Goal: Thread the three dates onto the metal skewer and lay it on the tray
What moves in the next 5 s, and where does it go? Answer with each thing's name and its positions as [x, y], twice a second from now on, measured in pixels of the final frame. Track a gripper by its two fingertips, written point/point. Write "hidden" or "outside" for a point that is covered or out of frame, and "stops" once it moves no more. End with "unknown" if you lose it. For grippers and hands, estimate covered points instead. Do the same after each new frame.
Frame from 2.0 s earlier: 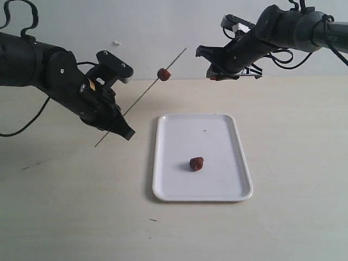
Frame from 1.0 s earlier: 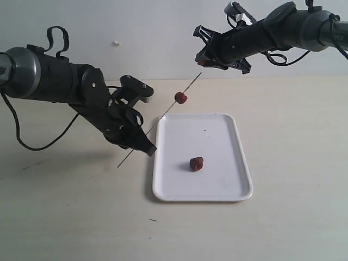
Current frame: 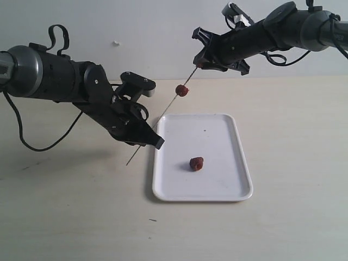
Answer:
thin metal skewer: [163, 115] [163, 110] [165, 103] [166, 97] [163, 97] [148, 96] [129, 97] [106, 96] [92, 93] stops
dark red date: [182, 90] [182, 86] [183, 78] [182, 73] [175, 78] [158, 83] [136, 86] [113, 86] [97, 83] stops
dark red date: [200, 64] [197, 65] [193, 66] [188, 67] [182, 68] [164, 71] [143, 76] [118, 75] [101, 72] stops
robot's left gripper: [146, 143]/[147, 143] [147, 139]/[148, 140] [149, 129]/[150, 129] [153, 121]/[154, 122] [153, 119]/[154, 120] [130, 119]/[131, 119] [126, 127]/[127, 128] [83, 119]/[84, 119] stops
robot's right gripper: [194, 60]/[202, 66] [192, 61]/[200, 67] [186, 62]/[194, 68] [175, 65]/[183, 71] [171, 62]/[189, 72] [195, 70]/[213, 73] [196, 121]/[211, 110] [188, 154]/[210, 143] [191, 167]/[213, 156] [183, 172]/[205, 162] [190, 170]/[201, 165]

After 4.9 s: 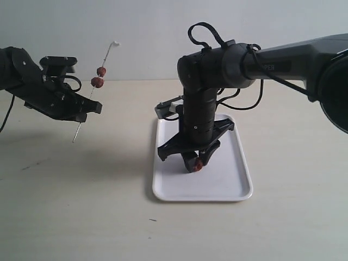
thin metal skewer: [92, 93] [94, 95] [137, 116] [176, 125] [178, 120] stops
dark red date: [97, 83] [99, 84] [146, 104] [187, 111] [188, 108] [186, 108] [187, 109] [188, 109] [188, 109] stops
dark red date: [101, 72] [103, 73] [153, 95] [194, 99] [195, 97] [194, 97] [195, 98] [196, 98] [195, 97] [195, 97] [195, 95]
dark red date: [197, 165] [198, 152] [227, 102] [225, 80] [229, 65] [225, 63] [221, 63] [219, 64] [216, 66] [214, 68] [209, 70]
robot's left gripper: [85, 118]/[86, 119] [88, 120]/[89, 120] [123, 140]/[124, 141] [165, 152]/[166, 152] [163, 150]/[164, 150] [161, 147]/[162, 147] [162, 148]/[162, 149] [162, 149]/[162, 149] [162, 148]/[162, 149] [161, 148]/[162, 148] [164, 149]/[165, 150]
robot's right gripper: [188, 171]/[202, 165] [193, 153]/[201, 150] [218, 100]/[229, 102] [220, 75]/[230, 78] [224, 59]/[234, 64] [219, 60]/[228, 66] [216, 59]/[225, 65] [211, 61]/[220, 66] [210, 62]/[219, 67] [207, 65]/[216, 70] [201, 65]/[210, 71]

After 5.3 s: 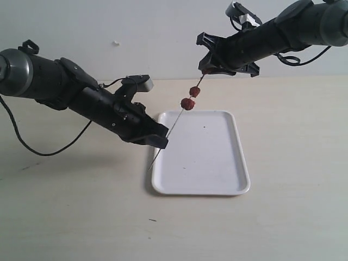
thin metal skewer: [180, 116] [186, 107] [182, 105] [180, 107] [192, 122] [191, 128] [189, 137] [186, 144] [183, 145] stops
dark red date: [188, 104] [193, 95] [190, 93] [187, 94] [197, 108] [193, 114] [192, 124] [191, 132] stops
dark red date: [195, 92] [200, 83] [196, 81] [192, 82] [200, 97] [193, 104] [193, 115] [194, 122] stops
dark red date: [206, 70] [205, 71] [200, 69] [197, 71] [204, 85] [194, 93] [195, 106] [197, 116] stops
robot's left gripper: [167, 146]/[167, 146] [174, 135]/[175, 135] [171, 131]/[172, 131] [173, 135]/[173, 134] [186, 147]/[187, 147] [192, 151]/[193, 151] [189, 161]/[198, 156] [185, 165]/[199, 159] [175, 166]/[203, 156] [157, 122]/[158, 122] [61, 108]/[62, 109]
robot's right gripper: [198, 66]/[207, 71] [197, 68]/[206, 73] [191, 65]/[213, 75] [206, 39]/[225, 41] [220, 43]/[221, 43] [221, 31]/[221, 31] [220, 30]/[220, 30] [220, 29]/[220, 29] [220, 29]/[220, 28] [214, 19]/[214, 19] [205, 21]/[205, 21]

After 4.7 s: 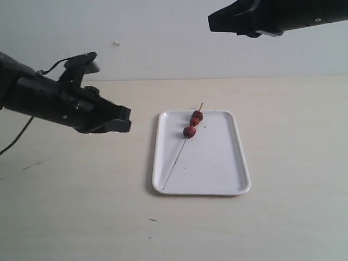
robot's left gripper: [128, 127]/[129, 127] [18, 96]/[18, 96] outside outside outside outside outside outside outside outside outside
robot's right gripper: [208, 23]/[208, 23] [204, 21]/[204, 21] [212, 32]/[212, 32] [260, 75]/[260, 75] outside outside outside outside stops

